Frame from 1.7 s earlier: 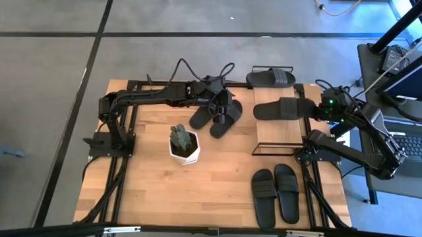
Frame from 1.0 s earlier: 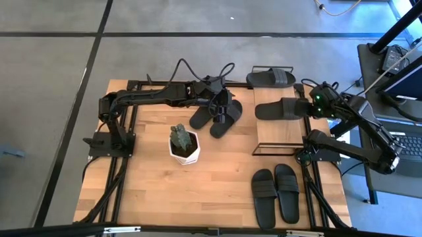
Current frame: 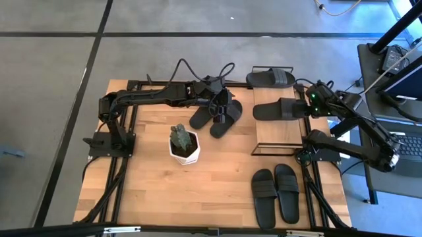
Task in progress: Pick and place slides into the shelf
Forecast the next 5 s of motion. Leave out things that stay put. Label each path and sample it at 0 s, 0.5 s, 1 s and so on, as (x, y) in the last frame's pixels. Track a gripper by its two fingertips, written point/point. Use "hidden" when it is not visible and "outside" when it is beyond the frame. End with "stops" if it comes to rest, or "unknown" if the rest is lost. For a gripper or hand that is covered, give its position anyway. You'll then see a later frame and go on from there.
robot's right gripper: (299, 111)/(305, 111) (297, 113)/(304, 111) (313, 101)/(320, 101) (348, 89)/(356, 93) (299, 90)/(304, 89) (273, 99)/(277, 96) (274, 107)/(277, 103) (288, 130)/(291, 126) (288, 131)/(293, 128) (281, 133)/(287, 129) (277, 128)/(283, 124)

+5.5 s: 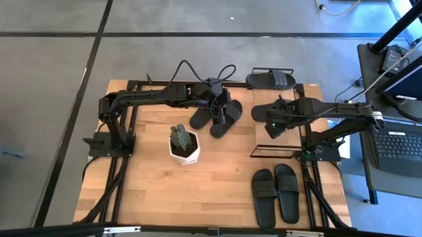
black slide sandal: (277, 113) (277, 112) (274, 107) (273, 106) (273, 103) (272, 99) (272, 97) (271, 97) (271, 97) (271, 96) (271, 93)
robot's right gripper: (278, 125)/(285, 121) (280, 124)/(287, 120) (276, 116)/(282, 113) (274, 116)/(281, 112) (263, 117)/(269, 114) (260, 107)/(266, 104) (262, 102)/(268, 98) (279, 114)/(285, 109) (270, 113)/(276, 110) (267, 108)/(273, 104) (268, 104)/(275, 101)

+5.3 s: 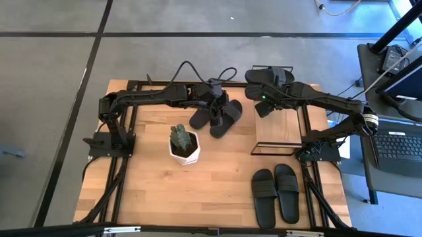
robot's left gripper: (227, 102)/(228, 110) (226, 103)/(227, 111) (225, 103)/(226, 112) (225, 103)/(226, 112) (224, 104)/(225, 112) (224, 104)/(225, 112) (224, 104)/(225, 112) (224, 104)/(225, 112) (224, 104)/(225, 112) (224, 104)/(225, 112) (213, 97)/(213, 105)
robot's right gripper: (268, 103)/(274, 100) (267, 98)/(274, 94) (268, 98)/(275, 95) (273, 98)/(279, 95) (277, 110)/(284, 107) (270, 104)/(277, 101) (270, 100)/(277, 98) (271, 100)/(278, 98) (269, 98)/(276, 95) (262, 111)/(267, 105) (260, 117)/(264, 111)

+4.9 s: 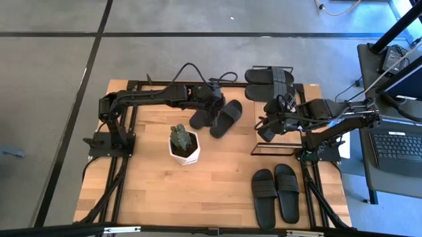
black slide sandal: (207, 112) (207, 112) (207, 112) (207, 112) (208, 111) (209, 110) (211, 109) (215, 109) (219, 108) (228, 109) (237, 111)
robot's left gripper: (220, 102)/(220, 111) (205, 95)/(205, 103) (211, 103)/(209, 110) (211, 103)/(210, 108) (212, 99)/(211, 104) (213, 101)/(213, 103) (213, 102)/(213, 102) (215, 100)/(215, 100) (217, 91)/(217, 91) (237, 102)/(237, 102) (240, 105)/(240, 105)
robot's right gripper: (260, 117)/(264, 111) (261, 111)/(266, 105) (261, 111)/(266, 105) (261, 111)/(266, 105) (261, 111)/(266, 105) (261, 111)/(266, 105) (261, 111)/(266, 105) (262, 111)/(267, 105) (262, 111)/(268, 104) (267, 108)/(273, 104) (272, 109)/(279, 106)

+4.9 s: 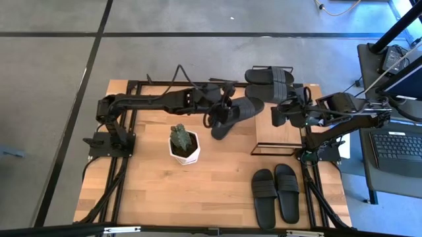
black slide sandal: (237, 111) (239, 112) (240, 113) (241, 116) (240, 116) (239, 115) (240, 113) (240, 111) (245, 110) (255, 107) (264, 110)
robot's left gripper: (240, 105)/(240, 105) (241, 104)/(241, 104) (241, 108)/(241, 108) (242, 112)/(242, 112) (241, 112)/(241, 112) (240, 112)/(240, 112) (241, 109)/(241, 109) (241, 111)/(241, 112) (241, 109)/(240, 114) (239, 106)/(237, 115) (233, 88)/(235, 98)
robot's right gripper: (272, 109)/(278, 107) (270, 116)/(276, 114) (285, 111)/(290, 110) (278, 116)/(283, 116) (268, 112)/(270, 113) (264, 109)/(267, 110) (258, 110)/(260, 110) (259, 109)/(259, 109) (258, 109)/(259, 108) (274, 106)/(274, 106) (293, 111)/(294, 111)

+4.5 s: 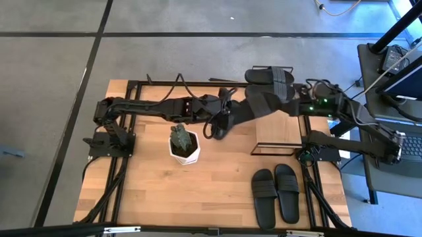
black slide sandal: (255, 107) (264, 110) (273, 113) stops
robot's left gripper: (239, 106)/(237, 115) (233, 88)/(235, 98) stops
robot's right gripper: (274, 106)/(274, 106) (293, 111)/(294, 111) (297, 116)/(298, 116) (295, 114)/(296, 115) (297, 114)/(298, 115) (296, 115)/(300, 116) (294, 116)/(299, 117) (294, 116)/(298, 118) (294, 116)/(298, 117) (302, 120)/(308, 120) (307, 118)/(313, 118)

